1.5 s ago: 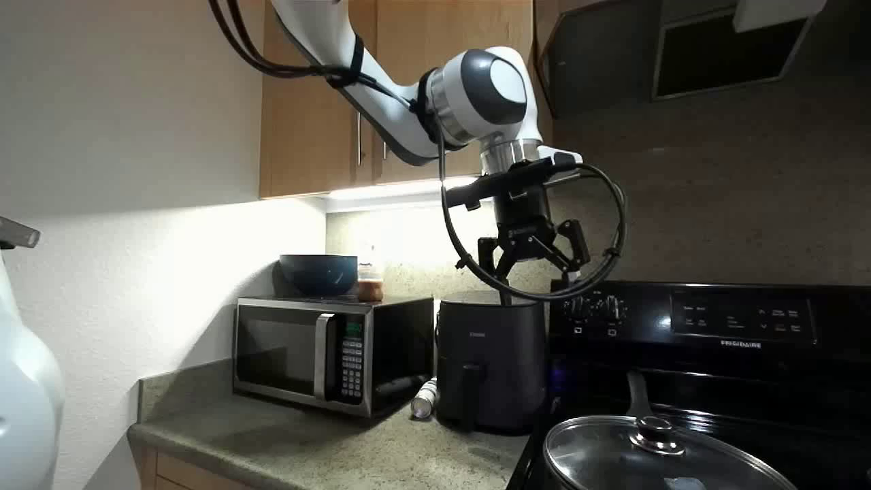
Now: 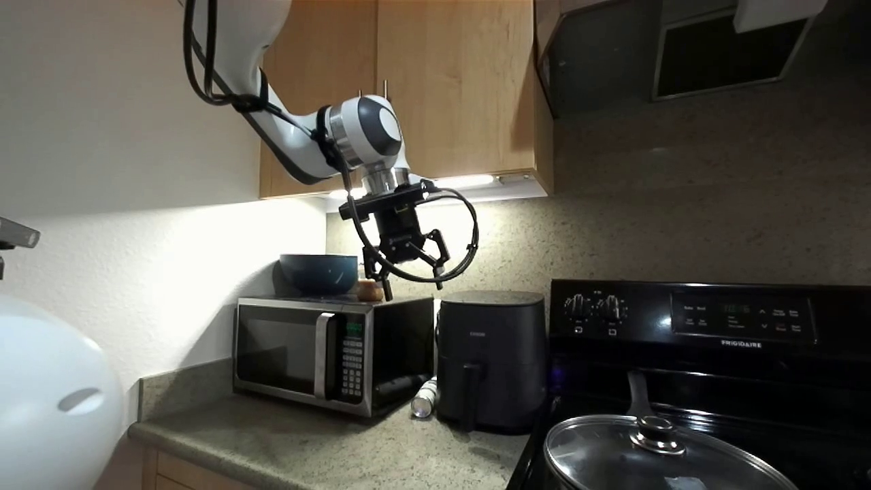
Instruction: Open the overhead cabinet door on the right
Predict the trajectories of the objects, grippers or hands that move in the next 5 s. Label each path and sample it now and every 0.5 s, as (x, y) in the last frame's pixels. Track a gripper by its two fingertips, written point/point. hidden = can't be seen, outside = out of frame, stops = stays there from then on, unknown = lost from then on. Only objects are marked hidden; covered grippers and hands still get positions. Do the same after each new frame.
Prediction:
gripper: (439, 290)/(394, 300) (437, 282)/(393, 293) (386, 230)/(346, 238) (381, 218)/(342, 225) (400, 189)/(366, 192) (409, 183)/(375, 186) (378, 149)/(343, 152) (384, 136)/(350, 141) (405, 119)/(373, 124) stops

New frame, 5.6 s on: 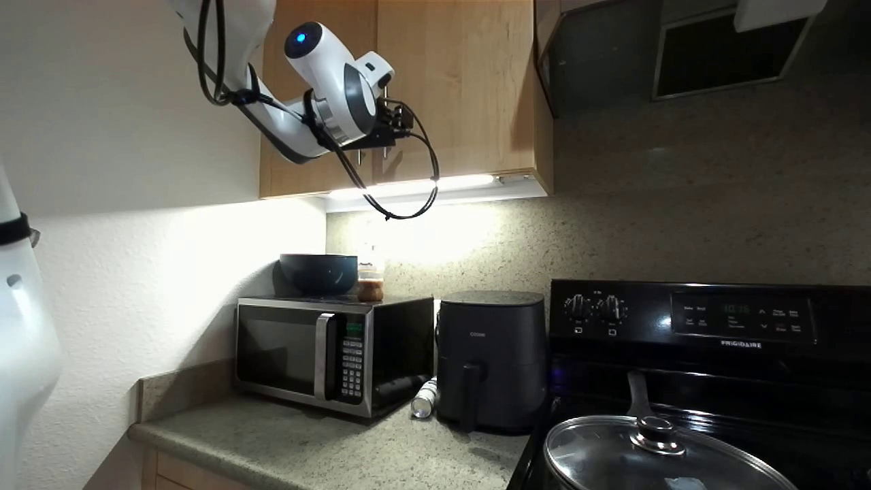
gripper: (406, 134)/(374, 137) (411, 133)/(395, 135) (409, 134)/(394, 135) (383, 142)/(352, 144) (394, 137)/(362, 140) (401, 135)/(370, 137) (405, 134)/(387, 135) (393, 136)/(388, 136) (391, 135)/(386, 135) (383, 128)/(378, 128) (382, 127)/(377, 127)

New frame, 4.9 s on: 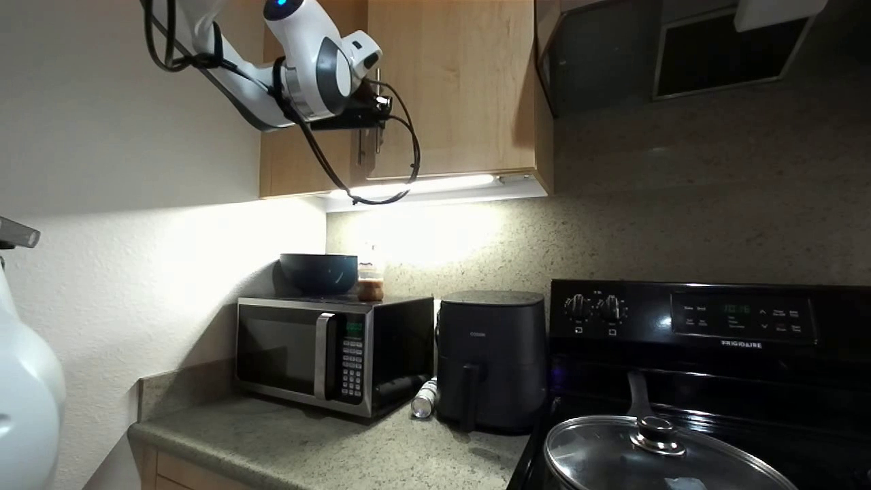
gripper: (382, 126)/(377, 126) (382, 126)/(377, 126) (377, 119)/(372, 119) (375, 117)/(370, 117) (375, 115)/(370, 115) (372, 100)/(366, 101) (371, 97)/(365, 98) (372, 92)/(366, 93) (383, 66)/(378, 68) (386, 63)/(381, 65) (394, 53)/(389, 56)

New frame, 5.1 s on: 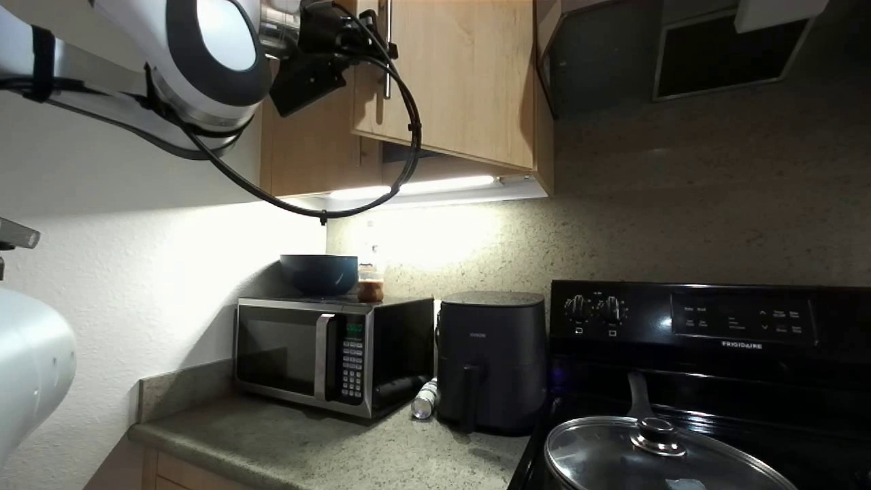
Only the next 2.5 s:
gripper: (395, 53)/(389, 56) (409, 27)/(387, 44) (414, 2)/(381, 31) outside/(367, 22) (390, 1)/(357, 27) (385, 5)/(351, 31)

